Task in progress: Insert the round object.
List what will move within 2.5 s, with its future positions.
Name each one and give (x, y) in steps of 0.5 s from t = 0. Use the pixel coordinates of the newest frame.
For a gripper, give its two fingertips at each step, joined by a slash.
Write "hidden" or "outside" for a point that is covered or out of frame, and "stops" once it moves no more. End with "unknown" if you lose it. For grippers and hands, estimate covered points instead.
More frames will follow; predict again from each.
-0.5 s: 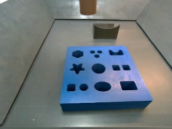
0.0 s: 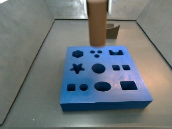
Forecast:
brown cylinder: (98, 23) (100, 38) (101, 52) (98, 57) (98, 61) (98, 64)
robot gripper: (87, 16)/(109, 15) (90, 33)/(110, 32) (92, 48)/(110, 47) (90, 54)/(108, 53) (90, 59)/(107, 58) (91, 62)/(107, 62)

